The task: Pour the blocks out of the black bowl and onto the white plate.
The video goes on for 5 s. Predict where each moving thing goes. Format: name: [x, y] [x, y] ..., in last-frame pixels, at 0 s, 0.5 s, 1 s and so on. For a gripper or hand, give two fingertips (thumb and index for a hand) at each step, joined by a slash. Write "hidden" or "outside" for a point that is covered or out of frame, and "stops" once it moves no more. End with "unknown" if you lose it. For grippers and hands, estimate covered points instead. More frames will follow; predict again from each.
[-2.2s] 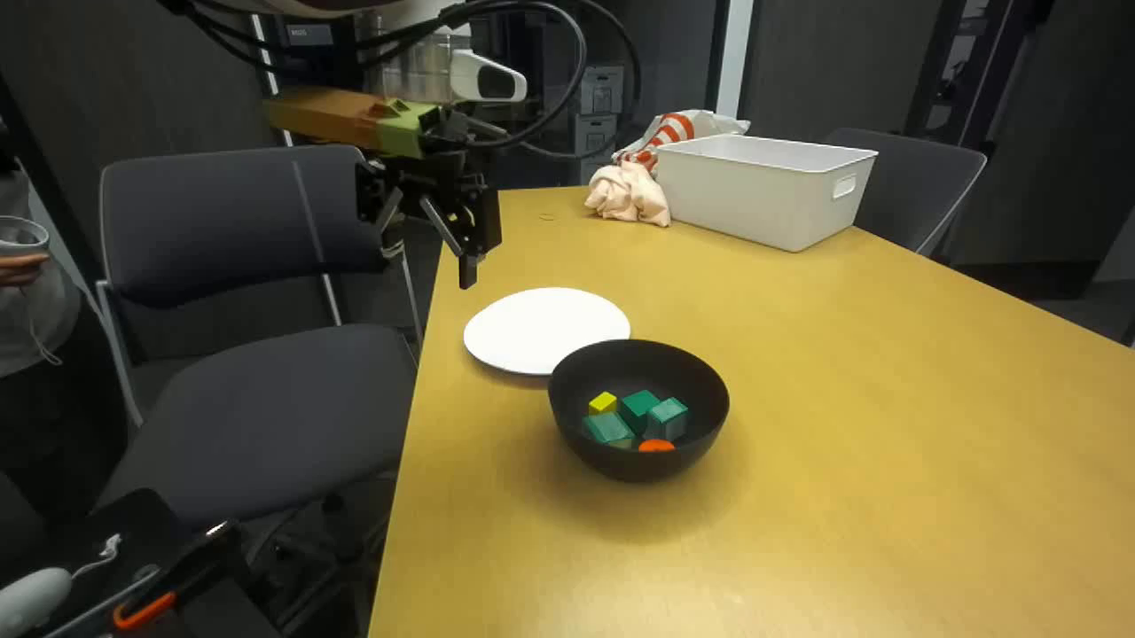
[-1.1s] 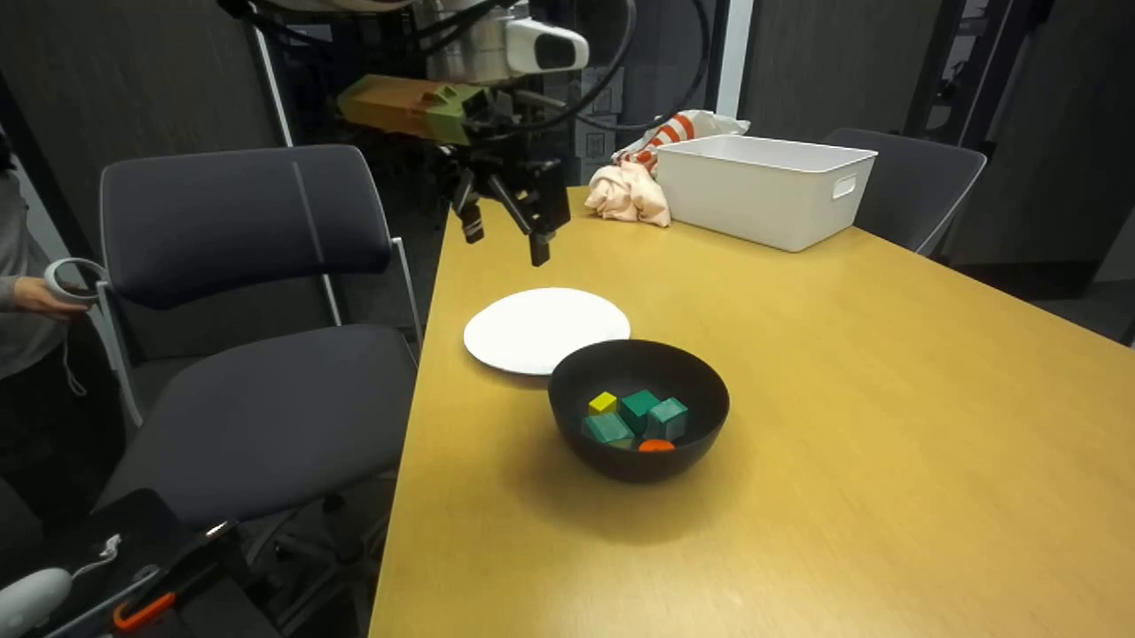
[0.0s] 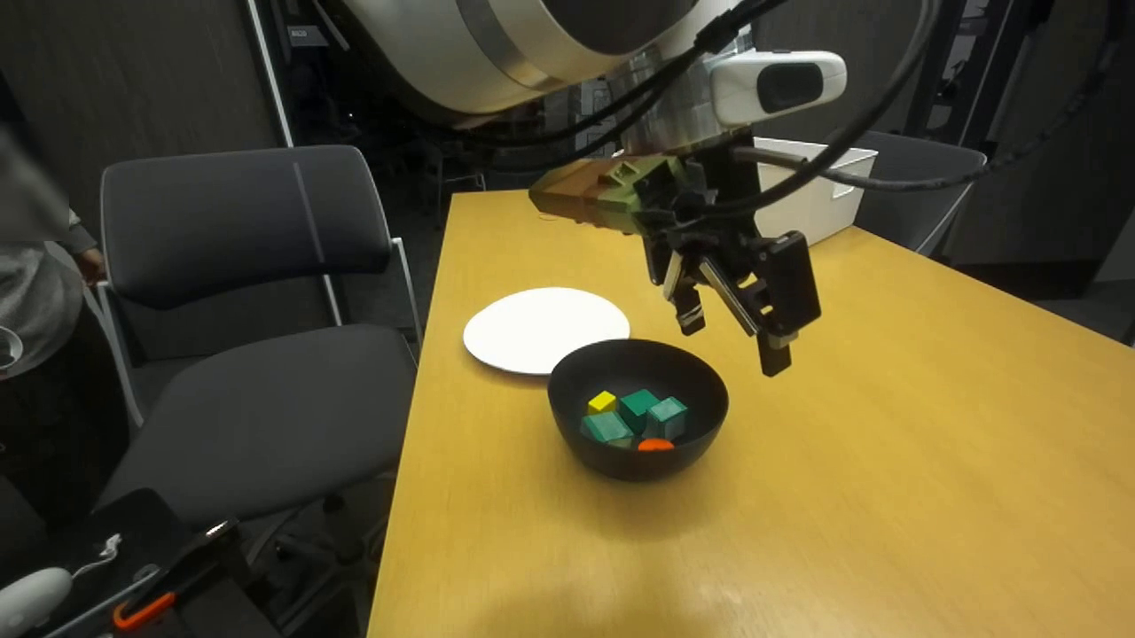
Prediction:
black bowl: [638, 409] [638, 409] [638, 409] [641, 409] [640, 399] [654, 378] [690, 352] [702, 317] [686, 272] [669, 238] [655, 223]
yellow cube: [603, 406] [603, 406] [603, 406] [606, 405] [606, 396] [619, 380] [652, 362] [670, 353] hidden hidden [598, 323]
dark green cube: [640, 409] [640, 409] [640, 409] [642, 409] [641, 401] [654, 382] [688, 358] [706, 346] hidden hidden hidden
teal block: [667, 420] [667, 420] [667, 420] [670, 418] [669, 413] [679, 394] [714, 361] [732, 344] hidden hidden hidden
orange round block: [656, 448] [656, 448] [656, 448] [659, 447] [654, 436] [647, 427] hidden hidden hidden hidden hidden
hand on the left: outside outside outside outside outside [21, 346]/[36, 357] [42, 301]/[63, 314] [53, 265]/[79, 278] [53, 240]/[82, 250] [48, 216]/[77, 225] [42, 206]/[70, 213]
hand on the right: [90, 276]/[103, 280] [91, 275]/[104, 279] [92, 274]/[104, 277] [92, 273]/[105, 276] [92, 273]/[105, 276] [92, 277]/[104, 281] [91, 285]/[102, 289] [96, 295]/[106, 300] [107, 307]/[118, 312] [118, 317]/[129, 322] [129, 327]/[145, 328]
gripper: [777, 370]/[698, 335] [772, 440]/[694, 386] [751, 481]/[671, 425] [724, 474]/[653, 421] [712, 451]/[681, 429] [702, 433]/[697, 429] [749, 397]/[744, 395] [804, 279]/[799, 279] [764, 204]/[760, 206] [700, 207]/[698, 209] [676, 160]/[674, 163]

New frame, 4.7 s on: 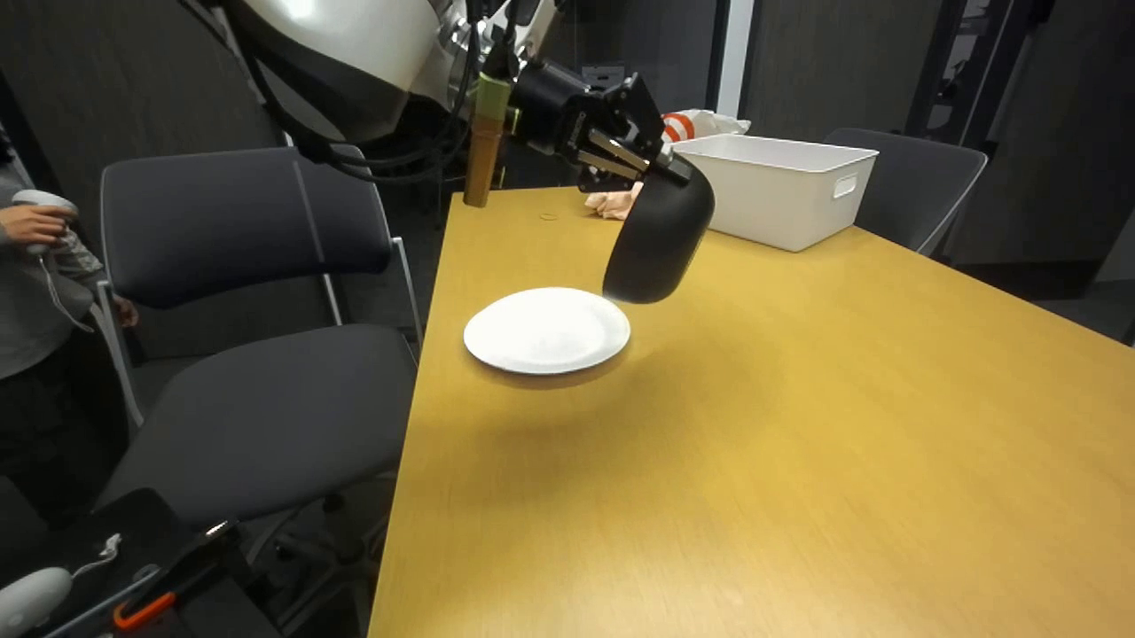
black bowl: [660, 229] [650, 218] [640, 222] [638, 191] [649, 196] [680, 235] [682, 299] [633, 336] [659, 366] [678, 390] [673, 392]
yellow cube: hidden [593, 324] [525, 344] stops
teal block: hidden hidden [608, 282] [597, 288] [594, 307] stops
small yellow block: hidden hidden hidden [537, 294] [413, 354] hidden hidden hidden hidden hidden hidden
hand on the left: [43, 206]/[71, 214] [41, 205]/[69, 212] [43, 193]/[69, 202] [45, 195]/[73, 202] [37, 222]/[62, 232] [17, 283]/[35, 298] [14, 318]/[29, 331] [15, 347]/[34, 359] [18, 352]/[43, 361] [24, 342]/[53, 350] [38, 270]/[72, 285]
hand on the right: [122, 321]/[135, 324] [135, 333]/[153, 333] [140, 353]/[160, 351] [138, 357]/[157, 356] [133, 354]/[148, 354] [127, 341]/[139, 345] [131, 335]/[148, 335] [127, 330]/[145, 330] [108, 325]/[122, 326] [96, 322]/[109, 324] [116, 329]/[129, 331]
gripper: [690, 178]/[688, 181] [668, 156]/[667, 159] [651, 156]/[649, 161] [636, 112]/[635, 117] [635, 121]/[634, 126] [719, 174]/[716, 178] [738, 284]/[733, 285] [670, 347]/[667, 346] [706, 390]/[702, 388] [754, 402]/[720, 381] [735, 316]/[664, 289]

